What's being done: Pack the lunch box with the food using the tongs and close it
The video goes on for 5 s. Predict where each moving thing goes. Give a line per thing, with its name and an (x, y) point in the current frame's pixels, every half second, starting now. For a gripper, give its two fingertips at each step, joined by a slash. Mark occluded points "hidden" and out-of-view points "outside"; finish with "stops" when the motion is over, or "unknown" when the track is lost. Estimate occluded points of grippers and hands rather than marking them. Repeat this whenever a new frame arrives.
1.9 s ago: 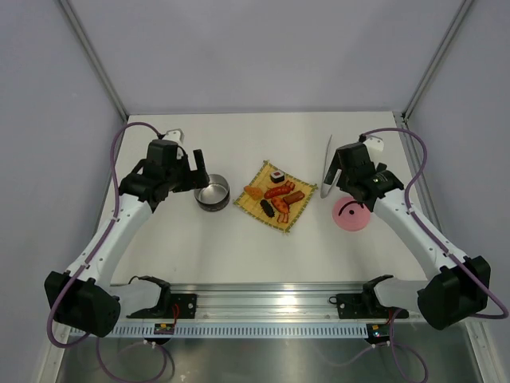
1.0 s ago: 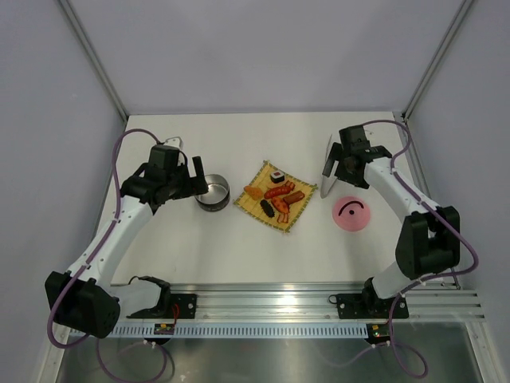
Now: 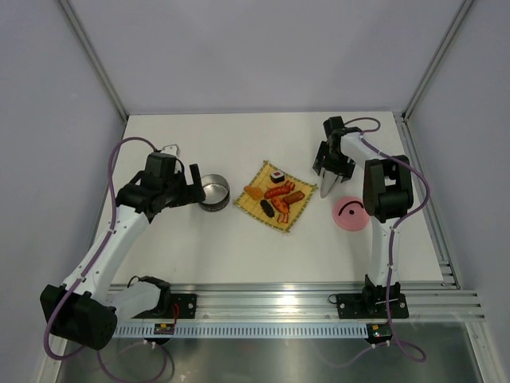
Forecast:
metal tongs: (330, 168) (333, 164) (334, 154) (313, 193) (305, 208) (297, 213) (289, 212) (282, 211) (280, 214) (257, 185) (226, 184)
black sea cucumber: (267, 208) (267, 208) (267, 208) (267, 208) (267, 208) (267, 208) (267, 208) (267, 208) (265, 210) (239, 178) (208, 180)
robot's left gripper: (176, 199)/(204, 194) (176, 200)/(204, 194) (175, 196)/(203, 191) (176, 188)/(204, 183) (177, 189)/(205, 184) (177, 189)/(205, 184) (177, 189)/(205, 184) (177, 189)/(205, 184) (176, 189)/(205, 184) (166, 190)/(194, 182) (149, 192)/(176, 178)
robot's right gripper: (321, 175)/(342, 181) (330, 176)/(334, 177) (328, 150)/(332, 151) (309, 207)/(315, 207) (300, 220)/(308, 219) (292, 218)/(301, 216) (282, 214)/(294, 212) (280, 217)/(291, 215) (282, 219)/(287, 217) (259, 192)/(265, 190) (226, 194)/(232, 192)

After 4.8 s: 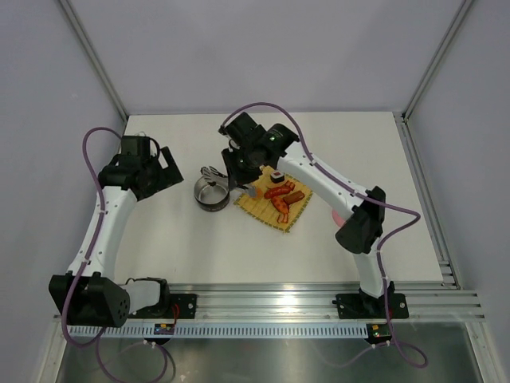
metal tongs: (227, 181) (224, 189) (254, 186) (286, 194) (297, 213) (291, 214) (288, 213) (287, 213) (286, 215) (286, 216) (284, 210)
black sea cucumber: (208, 176) (209, 188) (211, 190) stops
robot's right gripper: (231, 188)/(237, 186) (224, 198)/(235, 193) (236, 190)/(246, 186) (292, 202)/(303, 200) (294, 220)/(307, 218) (289, 221)/(303, 219) (288, 221)/(297, 219) (285, 221)/(298, 219) (283, 224)/(297, 221) (285, 225)/(294, 223) (285, 215)/(294, 213)

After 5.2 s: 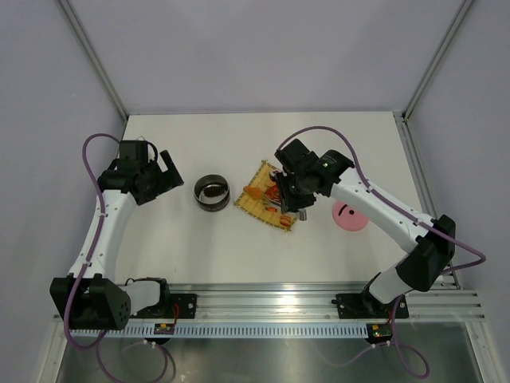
metal tongs: (284, 207) (250, 195) (224, 189) (227, 184) (263, 182) (307, 191) (306, 195) (303, 201) (298, 202) (292, 207) (288, 210)
orange-red chicken wing: (272, 203) (238, 192) (213, 186) (211, 197) stops
brown meat piece: hidden hidden (292, 197) (292, 197) (292, 197) (292, 197) (291, 198) (287, 201) (279, 204) stops
robot's right gripper: (284, 211)/(292, 209) (255, 190)/(263, 187) (225, 194)/(233, 191) (221, 194)/(234, 188) (269, 181)/(279, 178) (305, 201)/(317, 199) (306, 199)/(312, 198) (302, 210)/(307, 210) (298, 211)/(308, 209) (284, 216)/(298, 214) (288, 217)/(295, 216)

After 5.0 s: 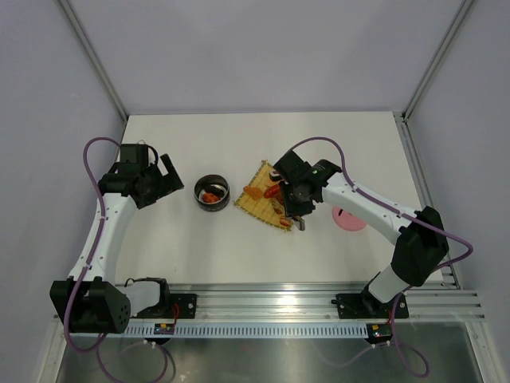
metal tongs: (288, 210) (288, 206) (253, 178) (232, 186) (234, 186) (289, 180) (298, 181) (286, 184) (282, 187) (287, 199) (298, 191)
brown meat piece: (278, 200) (277, 192) (238, 168) (220, 184) (214, 193) stops
robot's right gripper: (288, 217)/(295, 216) (287, 213)/(294, 211) (254, 185)/(261, 184) (229, 195)/(237, 192) (231, 191)/(238, 189) (288, 180)/(294, 179) (298, 192)/(305, 192) (282, 194)/(289, 194) (278, 197)/(285, 196) (286, 208)/(293, 208) (297, 199)/(307, 198)

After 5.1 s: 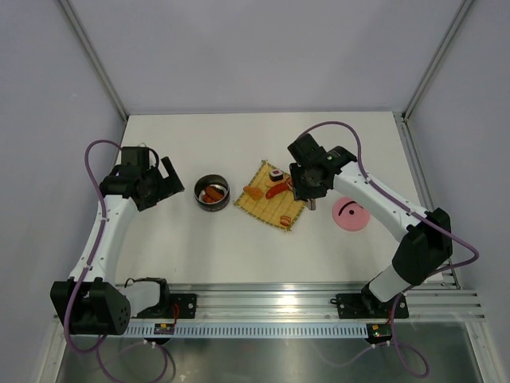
metal tongs: (301, 188) (301, 183) (301, 179) (300, 181) (299, 186) (300, 188) (285, 185) (256, 180) (234, 187) (245, 188) (279, 194)
small orange shrimp: (289, 184) (289, 183) (289, 182) (289, 181) (289, 180) (291, 179) (274, 174) (241, 166) (220, 180) (218, 188) (222, 190)
robot's right gripper: (298, 199)/(309, 197) (298, 194)/(309, 192) (298, 190)/(309, 189) (297, 192)/(307, 191) (297, 195)/(307, 194) (299, 196)/(306, 195) (303, 193)/(310, 192) (262, 187)/(268, 185) (234, 199)/(244, 194) (237, 191)/(247, 187) (287, 204)/(298, 201)

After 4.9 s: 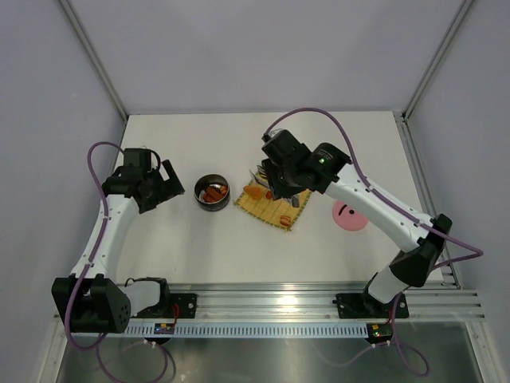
metal tongs: (273, 184) (296, 222) (298, 227) (295, 225) (294, 217) (260, 185) (227, 183) (232, 178) (275, 164) (325, 153) (338, 144)
striped bacon piece: (285, 220) (285, 220) (285, 220) (283, 218) (283, 210) (248, 176) (215, 177) (215, 181) stops
robot's right gripper: (273, 194)/(284, 190) (298, 230)/(311, 228) (295, 230)/(308, 228) (292, 230)/(304, 229) (294, 224)/(303, 223) (263, 193)/(271, 191) (229, 190)/(237, 187) (227, 189)/(236, 186) (273, 167)/(277, 166) (324, 164)/(327, 164) (335, 156)/(342, 157)

